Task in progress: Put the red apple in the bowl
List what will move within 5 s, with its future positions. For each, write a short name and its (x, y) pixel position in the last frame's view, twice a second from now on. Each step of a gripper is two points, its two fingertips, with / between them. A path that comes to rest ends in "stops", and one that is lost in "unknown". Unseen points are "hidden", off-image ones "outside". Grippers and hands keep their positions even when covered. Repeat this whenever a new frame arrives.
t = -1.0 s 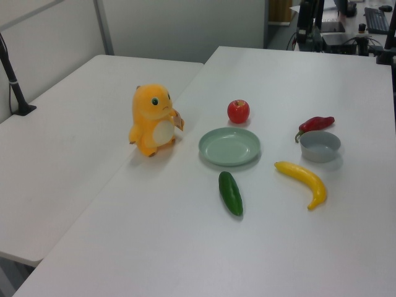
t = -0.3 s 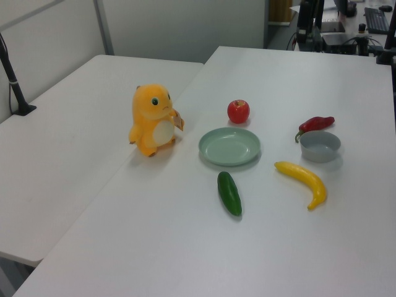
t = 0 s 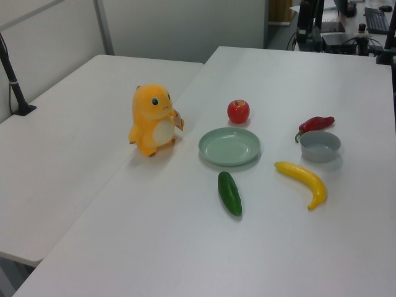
red apple: (238, 111) (238, 111) (238, 111) (238, 111) (238, 111) (238, 111) (238, 111) (239, 111) (241, 105) (242, 95) (263, 74)
gripper: (307, 33)/(301, 43) (307, 34)/(301, 44) (291, 37)/(284, 46) (276, 47)/(267, 56) (255, 64)/(245, 74) (243, 80)/(234, 91) (243, 92)/(233, 105) (244, 97)/(236, 111) (244, 102)/(239, 114) (243, 97)/(238, 109) (265, 63)/(258, 74)

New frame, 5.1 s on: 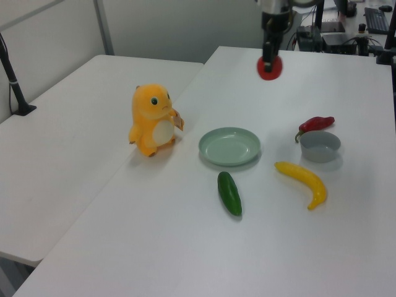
red apple: (270, 67) (309, 78) (327, 114) (319, 136) (317, 137) (319, 138) (324, 143) stops
gripper: (275, 60)/(269, 71) (311, 69)/(308, 80) (329, 106)/(328, 119) (319, 127)/(314, 141) (321, 129)/(316, 142) (322, 127)/(316, 141) (323, 124)/(317, 139) (313, 85)/(303, 98) (308, 56)/(297, 65) (311, 40)/(300, 47) (313, 36)/(303, 43)

